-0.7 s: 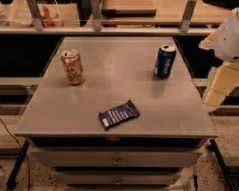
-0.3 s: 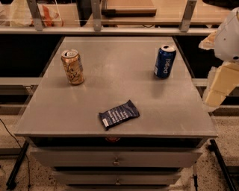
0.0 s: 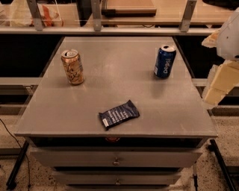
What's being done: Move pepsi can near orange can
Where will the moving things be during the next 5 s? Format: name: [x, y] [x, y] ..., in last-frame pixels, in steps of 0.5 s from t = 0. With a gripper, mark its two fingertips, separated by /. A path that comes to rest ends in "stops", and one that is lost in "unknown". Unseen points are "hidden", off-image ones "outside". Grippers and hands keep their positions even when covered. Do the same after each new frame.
blue pepsi can: [165, 62] [165, 62] [165, 62] [165, 62] [165, 62] [165, 62] [165, 62] [164, 62] [161, 62] [161, 58] [162, 48]
robot gripper: [207, 107]/[203, 44] [198, 93]/[212, 42] [193, 86]/[213, 40] [188, 84]/[206, 42] [174, 82]/[194, 43] [159, 79]/[178, 46] [153, 79]/[170, 50] [151, 77]/[165, 53] [152, 71]/[159, 59] [153, 67]/[159, 55] [153, 58]/[160, 46]

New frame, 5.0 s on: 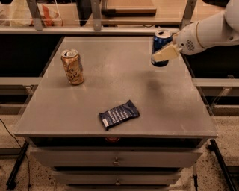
blue pepsi can: [162, 48] [160, 49] [146, 51] [128, 56] [109, 63] [98, 68] [94, 70] stops
robot gripper: [153, 58]/[160, 46] [151, 59]/[158, 47] [139, 62]/[146, 49] [122, 68]/[128, 54] [105, 75]/[110, 60] [94, 81]/[99, 65] [90, 82]/[94, 67] [87, 84]/[92, 66] [87, 87]/[90, 60] [93, 89]/[94, 52] [103, 86]/[105, 47]

